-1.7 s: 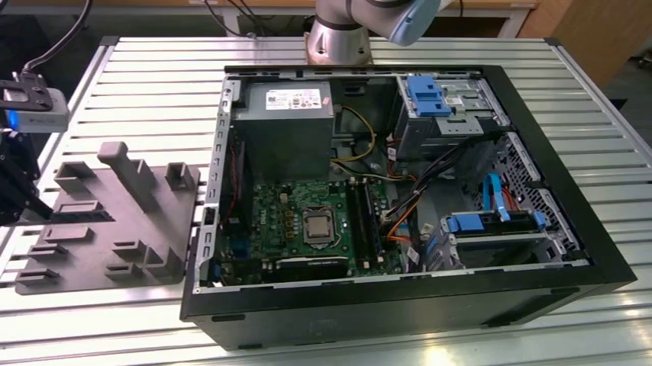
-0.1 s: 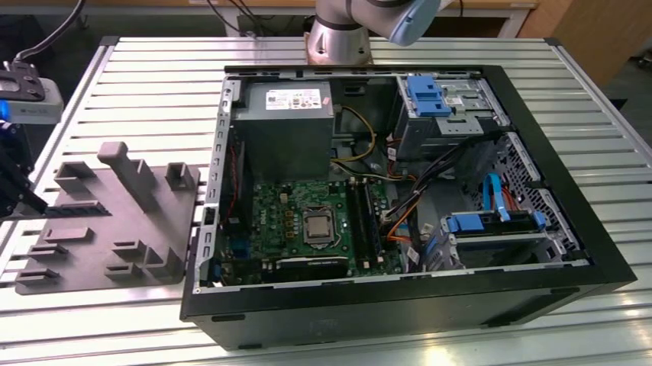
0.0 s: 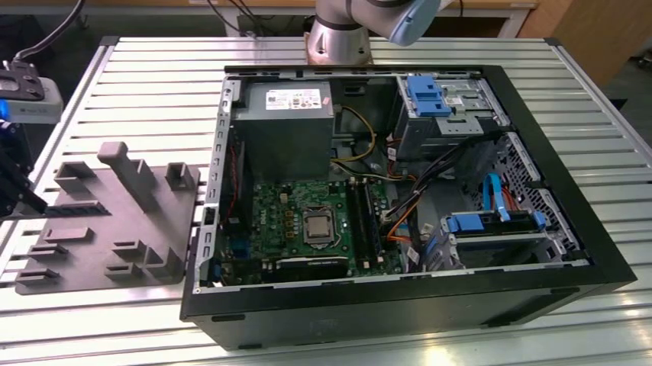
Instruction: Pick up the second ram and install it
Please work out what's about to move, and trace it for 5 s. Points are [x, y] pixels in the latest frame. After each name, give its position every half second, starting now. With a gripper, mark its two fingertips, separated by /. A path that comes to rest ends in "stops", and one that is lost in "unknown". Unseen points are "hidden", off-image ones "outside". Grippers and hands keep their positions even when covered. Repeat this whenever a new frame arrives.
RAM stick: [58, 211] [56, 210] [53, 208] [52, 206] [50, 205] [48, 203] [46, 202] [45, 200] [44, 198] stops
gripper: [38, 215]/[38, 216] [36, 213]/[36, 214] [34, 211]/[33, 213] [31, 209]/[31, 210] [29, 207]/[29, 208] [28, 206]/[28, 207] [28, 205]/[27, 206] [27, 203]/[26, 205] [26, 201]/[25, 203] stops

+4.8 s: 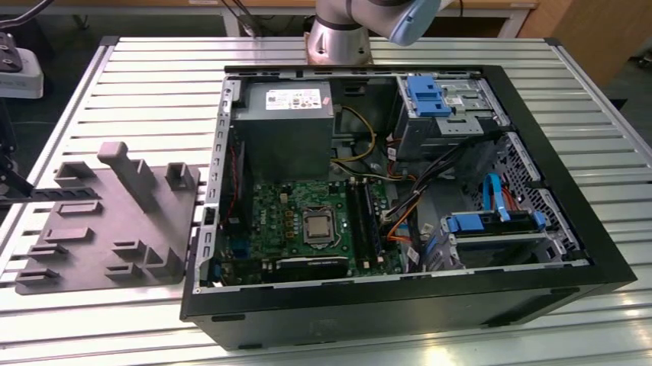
RAM stick: [42, 195] [40, 193] [39, 191] [37, 189] [34, 187] [31, 185] [28, 182] [26, 180] [24, 177] [22, 174] [19, 172]
gripper: [23, 198]/[23, 200] [22, 196]/[21, 198] [20, 194]/[19, 196] [18, 193]/[18, 194] [16, 191]/[15, 192] [13, 188]/[13, 190] [11, 186]/[10, 187] [9, 184]/[8, 185] [6, 181]/[5, 183] [3, 178]/[2, 180] [0, 176]/outside

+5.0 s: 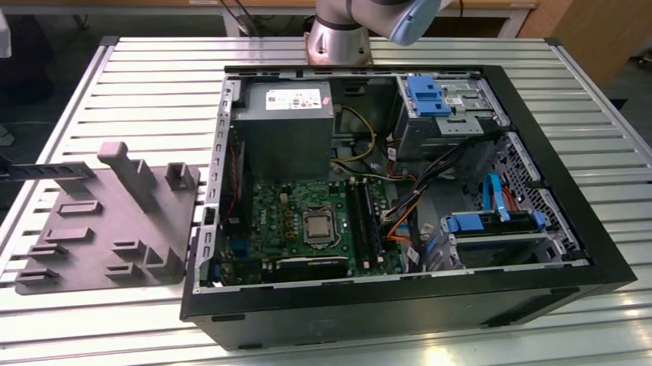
RAM stick: [19, 172] [16, 169] [14, 166] [11, 162] [8, 159] [4, 156] [1, 151] [0, 146] stops
gripper: [0, 176]/outside outside outside outside outside outside outside outside outside stops

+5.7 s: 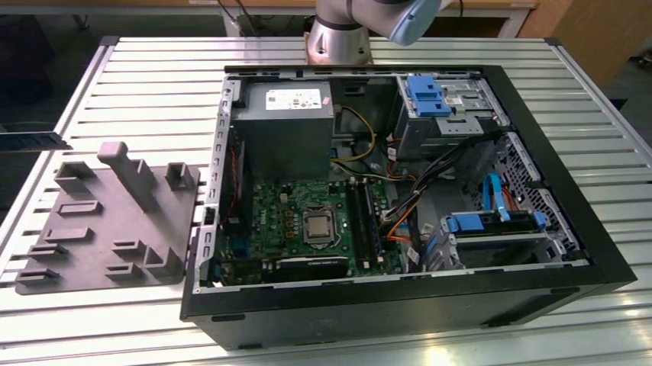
RAM stick: [0, 142] [3, 142] [7, 142] [14, 142] [20, 141] [27, 141] [35, 141] [43, 141] [51, 141] [59, 141] [67, 140]
gripper: outside outside outside outside [2, 145]/[1, 147] [9, 145]/[8, 147] [17, 145]/[16, 146] [25, 144]/[24, 146] [33, 144]/[32, 146] [41, 144]/[40, 145] [49, 143]/[48, 145]

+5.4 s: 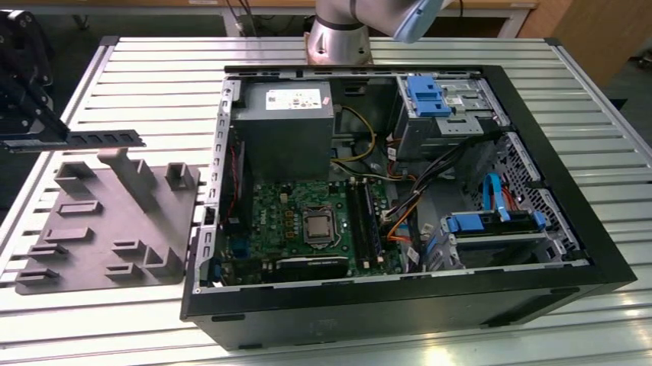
RAM stick: [73, 140] [82, 140] [91, 140] [99, 140] [108, 139] [117, 139] [124, 139] [132, 138] [141, 138] [147, 138] [154, 138]
gripper: [55, 143]/[55, 145] [63, 143]/[63, 144] [73, 142]/[72, 144] [83, 142]/[83, 144] [93, 142]/[92, 143] [102, 141]/[101, 143] [110, 141]/[110, 143] [118, 141]/[118, 142] [126, 140]/[125, 142] [134, 140]/[133, 142] [142, 140]/[141, 141]

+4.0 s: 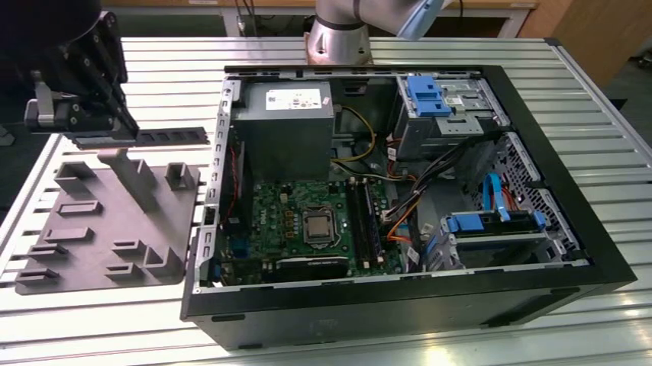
RAM stick: [141, 138] [147, 138] [154, 138] [161, 137] [170, 137] [177, 136] [186, 136] [197, 136] [207, 136] [216, 135] [225, 134]
gripper: [126, 140]/[125, 142] [134, 140]/[133, 142] [142, 140]/[141, 141] [149, 140]/[149, 141] [157, 139]/[156, 141] [165, 139]/[165, 141] [175, 139]/[175, 140] [185, 139]/[184, 140] [194, 138]/[194, 140] [204, 137]/[204, 139] [214, 137]/[214, 138]

